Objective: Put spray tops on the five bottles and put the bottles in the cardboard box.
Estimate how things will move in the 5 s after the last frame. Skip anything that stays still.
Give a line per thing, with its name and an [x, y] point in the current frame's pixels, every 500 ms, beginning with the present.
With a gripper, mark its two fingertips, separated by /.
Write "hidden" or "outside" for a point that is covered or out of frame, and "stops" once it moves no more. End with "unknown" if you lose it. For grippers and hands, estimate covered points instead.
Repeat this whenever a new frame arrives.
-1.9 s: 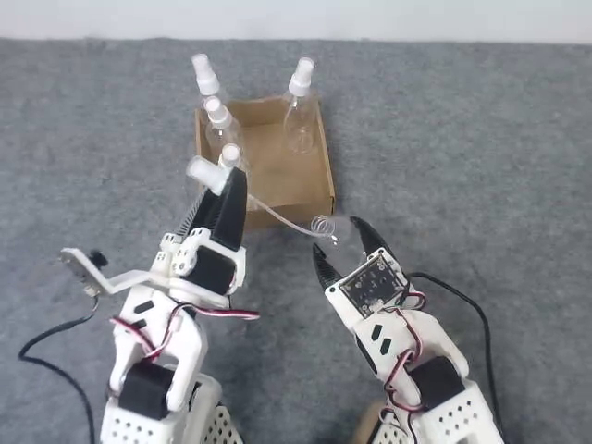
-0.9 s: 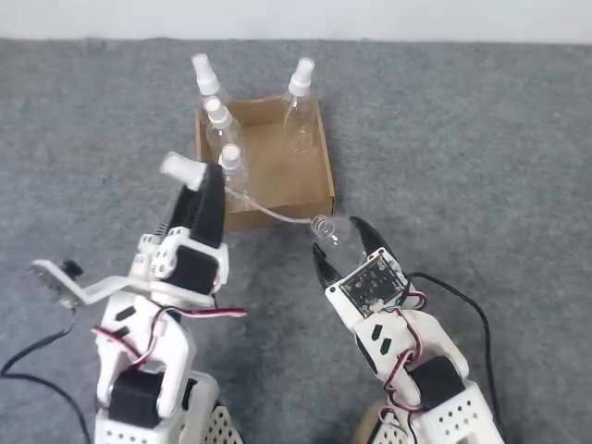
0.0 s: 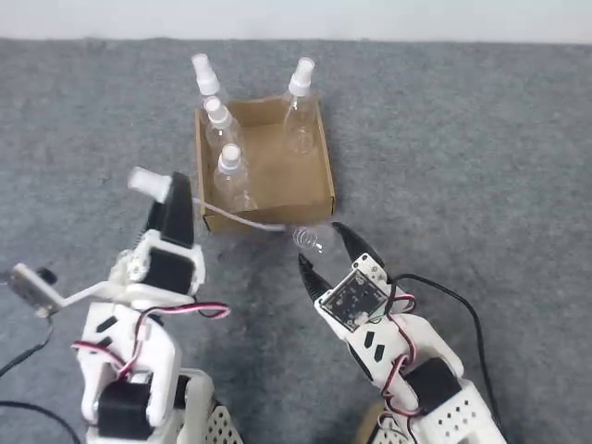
white spray top with tube: [166, 190] [181, 193] [179, 192] [200, 194] [237, 203] [280, 226] [296, 233] [302, 227] [308, 221] [308, 218] [299, 218]
left gripper: [166, 187]/[181, 173] [180, 191]/[197, 178] [179, 189]/[196, 176] [199, 193]/[216, 181] [234, 203]/[253, 193] [276, 228]/[299, 224] [288, 233]/[330, 230] [259, 221]/[304, 213] [231, 208]/[277, 195] [216, 202]/[262, 189] [221, 206]/[266, 197]

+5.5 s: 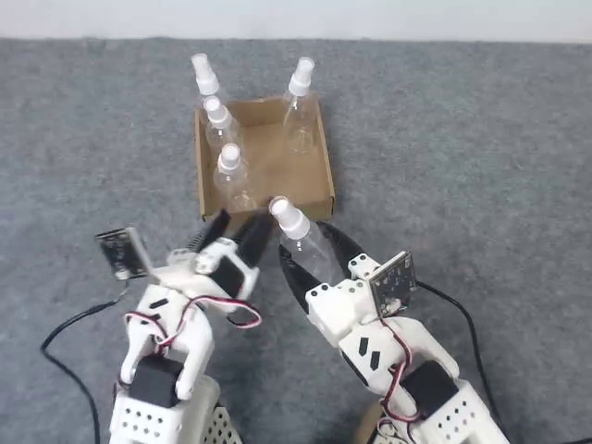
white spray top with tube: [290, 218] [297, 228] [303, 238] [319, 230] [335, 222] [340, 219] [345, 218] [345, 218] [345, 217] [348, 215] [355, 205]
clear plastic bottle: [311, 253] [311, 254] [311, 255] [327, 251] [344, 247] [350, 246] [354, 245] [354, 246] [355, 245] [359, 241] [368, 231]
left gripper: [226, 210]/[270, 206] [228, 210]/[275, 204] [230, 211]/[280, 203] [195, 215]/[246, 202] [159, 218]/[211, 202] [167, 244]/[218, 230] [174, 268]/[225, 256] [176, 280]/[227, 268] stops
right gripper: [280, 244]/[316, 221] [281, 246]/[317, 223] [282, 248]/[318, 225] [297, 240]/[335, 221] [313, 233]/[352, 216] [319, 232]/[359, 216] [325, 231]/[364, 217] [325, 231]/[364, 217] [325, 230]/[365, 215] [328, 225]/[369, 209] [332, 215]/[377, 196]

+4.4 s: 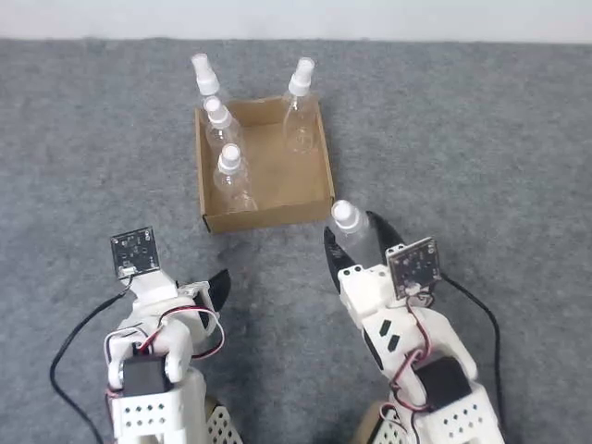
white spray top with tube: [346, 216] [357, 212] [346, 179] [327, 154] [313, 137] [295, 122] [284, 122] [280, 127] [286, 126] [292, 122] [294, 124]
clear plastic bottle: [357, 242] [369, 237] [363, 209] [342, 185] [327, 168] [309, 154] [298, 154] [295, 158] [296, 160] stops
right gripper: [327, 227]/[367, 211] [334, 220]/[378, 201] [327, 196]/[373, 178] [310, 171]/[353, 154] [296, 154]/[338, 139] [280, 142]/[321, 129] [271, 142]/[311, 130] [269, 147]/[309, 136] [271, 149]/[315, 139] [275, 154]/[324, 143] [279, 156]/[329, 147]

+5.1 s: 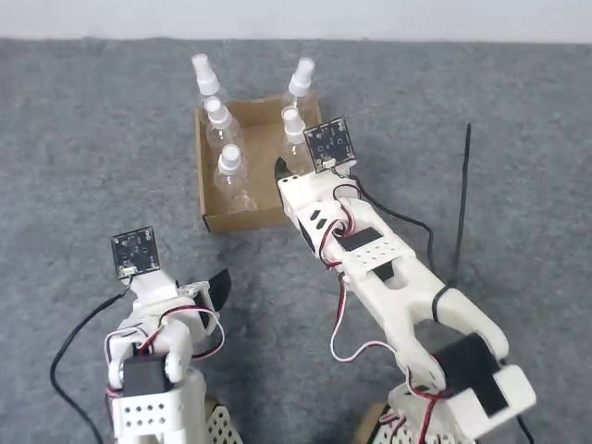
right gripper: [279, 156]/[329, 147] [286, 169]/[335, 158] [294, 179]/[341, 167] [305, 171]/[349, 161] [310, 163]/[339, 158] [314, 159]/[323, 157] [329, 163]/[339, 160] [362, 167]/[373, 167] [369, 180]/[380, 180] [382, 195]/[393, 194] [393, 213]/[405, 218]

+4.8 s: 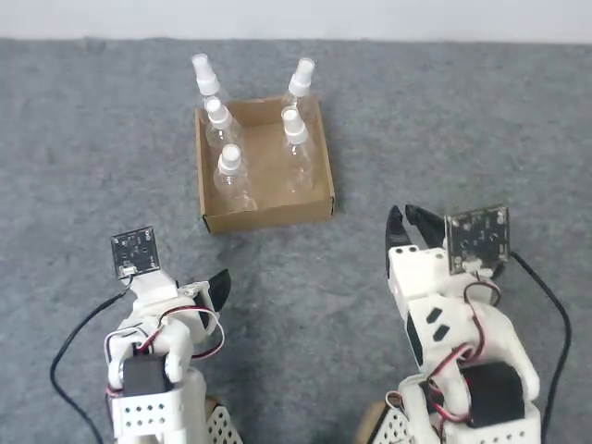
right gripper: [395, 205]/[406, 205] [390, 226]/[402, 237] [385, 246]/[399, 269] [381, 266]/[392, 283] [387, 277]/[397, 289] [389, 282]/[399, 290] [389, 287]/[399, 290] [390, 295]/[400, 296] [390, 303]/[401, 304] stops

